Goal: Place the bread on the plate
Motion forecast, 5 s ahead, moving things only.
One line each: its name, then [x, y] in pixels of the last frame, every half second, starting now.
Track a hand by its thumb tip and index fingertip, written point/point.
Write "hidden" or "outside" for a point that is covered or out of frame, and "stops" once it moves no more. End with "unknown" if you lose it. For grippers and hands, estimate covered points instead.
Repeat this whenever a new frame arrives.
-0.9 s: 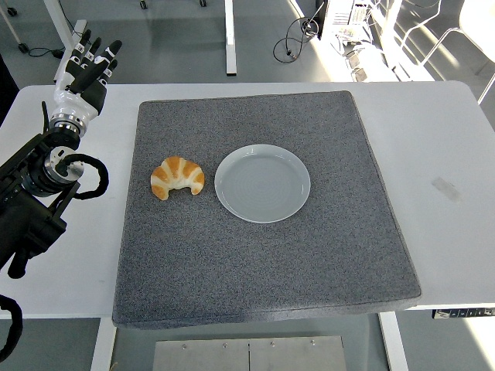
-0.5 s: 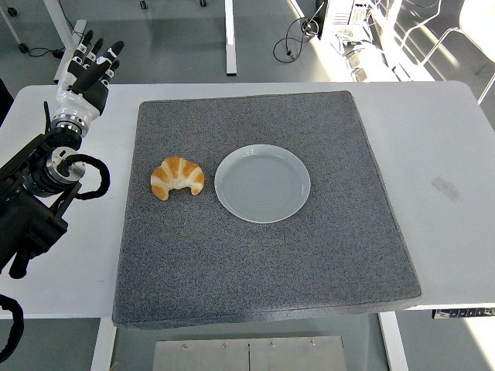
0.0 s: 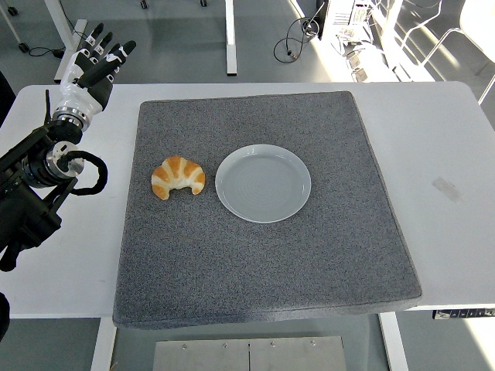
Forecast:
black and white robot hand: [133, 43]/[101, 25] [119, 30]/[84, 0] [146, 52]/[124, 5] [159, 82]/[151, 23] [172, 127]/[175, 67] [175, 161]/[188, 103] [172, 178]/[187, 121] [172, 189]/[190, 133] [174, 192]/[193, 146] [177, 185]/[191, 164] [176, 180]/[189, 162]

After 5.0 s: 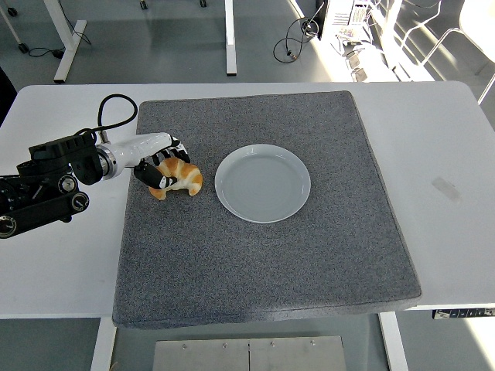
croissant bread: [176, 177] [181, 143] [200, 114] [238, 123] [255, 143] [261, 170] [255, 174] stops
black and white robot hand: [176, 180]/[189, 162] [181, 146]/[194, 127] [201, 117]/[214, 98] [238, 127]/[253, 108] [256, 147]/[270, 130] [262, 174]/[276, 158] [257, 179]/[273, 158] [253, 157]/[265, 96] [215, 63]/[193, 10] [151, 18]/[109, 0] [110, 16]/[65, 1]
human hand: outside outside outside outside outside outside outside outside [24, 33]/[19, 42] [34, 55]/[25, 62] [37, 70]/[34, 77]

